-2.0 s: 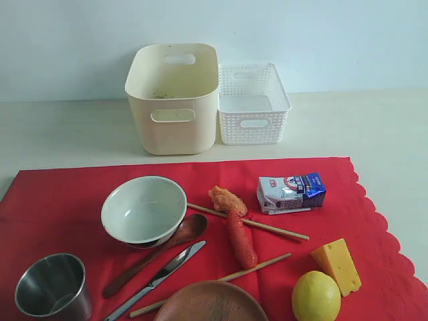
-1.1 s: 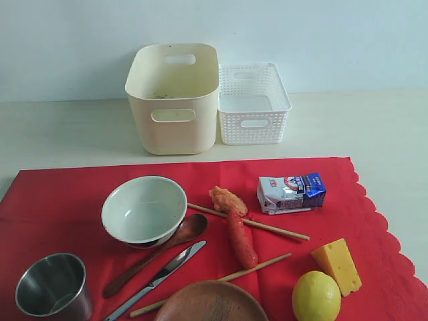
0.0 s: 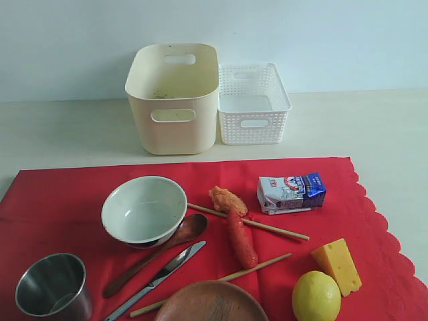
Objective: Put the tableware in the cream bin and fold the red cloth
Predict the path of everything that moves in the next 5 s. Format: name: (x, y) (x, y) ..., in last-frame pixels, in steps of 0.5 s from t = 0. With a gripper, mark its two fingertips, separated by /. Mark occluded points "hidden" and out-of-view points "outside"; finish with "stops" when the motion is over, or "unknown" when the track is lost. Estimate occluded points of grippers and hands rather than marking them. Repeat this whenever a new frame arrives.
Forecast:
blue and silver milk carton: (291, 193) (291, 193) (291, 193) (291, 193) (291, 193) (291, 193) (291, 193) (291, 192) (291, 178) (280, 123) (261, 67)
robot's right gripper: outside outside outside (343, 112)/(362, 99) (301, 164)/(310, 123) (295, 202)/(288, 160) (289, 208)/(284, 167) (289, 211)/(285, 184) (287, 206)/(287, 179) (270, 148)/(282, 123) (238, 48)/(264, 36)

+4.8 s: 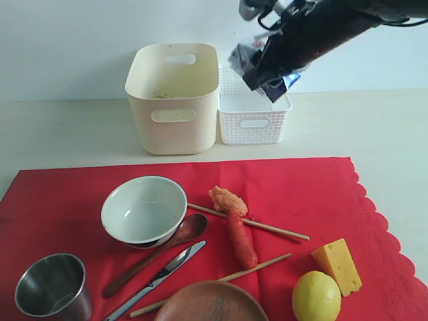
blue and silver milk carton: (263, 69) (257, 64) (252, 68) (249, 85) (246, 102) (245, 112) (245, 112) (245, 112) (245, 112) hidden (245, 112)
robot's right gripper: (246, 81)/(268, 63) (238, 34)/(264, 28) (233, 84)/(255, 81) (233, 100)/(254, 96) (230, 77)/(259, 71) (253, 62)/(282, 52) (252, 84)/(282, 78) (262, 108)/(293, 102) (251, 137)/(280, 130) (227, 181)/(249, 161) (223, 191)/(246, 172)

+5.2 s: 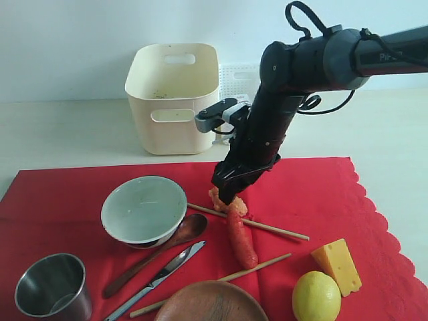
orange fried chicken piece: (227, 201) (227, 201) (227, 201) (228, 201) (231, 197) (227, 180) (224, 157) (225, 142) (231, 131) (236, 119) (255, 77)
robot's right gripper: (224, 200)/(247, 181) (216, 201)/(241, 184) (211, 199)/(236, 183) (212, 207)/(237, 191) (215, 204)/(233, 194) (208, 178)/(227, 169) (204, 155)/(223, 146) (202, 145)/(221, 136) (201, 138)/(220, 127) (213, 124)/(232, 114) (243, 74)/(263, 70)

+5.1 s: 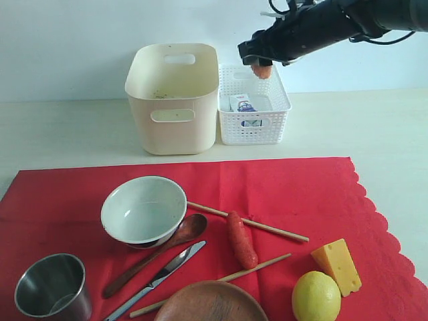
orange fried chicken piece: (259, 68) (261, 80) (265, 100) (265, 105) (265, 105) (265, 105) (265, 105) hidden (265, 105) stops
robot's right gripper: (241, 61)/(261, 58) (247, 78)/(265, 73) (250, 93)/(267, 86) (245, 87)/(272, 78) (248, 73)/(277, 67) (263, 90)/(294, 86) (285, 103)/(319, 97) (257, 134)/(290, 120) (254, 173)/(285, 155) (257, 209)/(288, 192) (236, 231)/(267, 216)

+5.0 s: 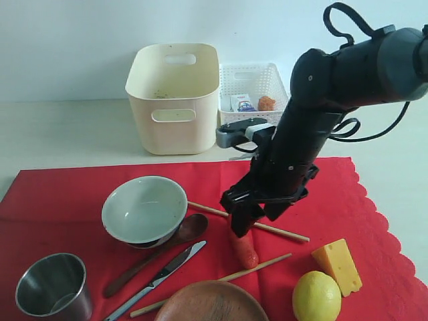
red sausage: (241, 240) (242, 238) (247, 216) (259, 135) (268, 78) (260, 82) (259, 95) (260, 104) (261, 112) stops
robot's right gripper: (236, 231)/(267, 216) (230, 254)/(261, 234) (234, 245)/(251, 235) (252, 150)/(270, 141) (257, 79)/(274, 76) (249, 90)/(263, 86) (247, 104)/(263, 100) (244, 82)/(274, 74) (263, 46)/(299, 39) (290, 76)/(331, 68) (319, 112)/(365, 101)

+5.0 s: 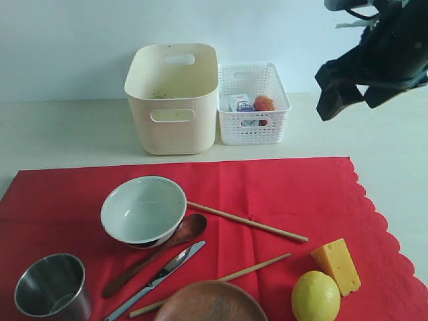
yellow cheese wedge: (338, 266) (338, 266) (338, 266) (338, 266) (337, 265) (336, 264) (327, 244) (304, 194) (281, 140) (265, 105) (257, 97)
robot's right gripper: (319, 112)/(365, 101) (325, 169)/(370, 158) (314, 204)/(353, 189) (313, 244)/(348, 225) (315, 266)/(351, 244) (321, 267)/(344, 255) (318, 245)/(339, 234) (298, 189)/(321, 180) (263, 127)/(285, 121) (248, 70)/(267, 67) (246, 97)/(262, 90)

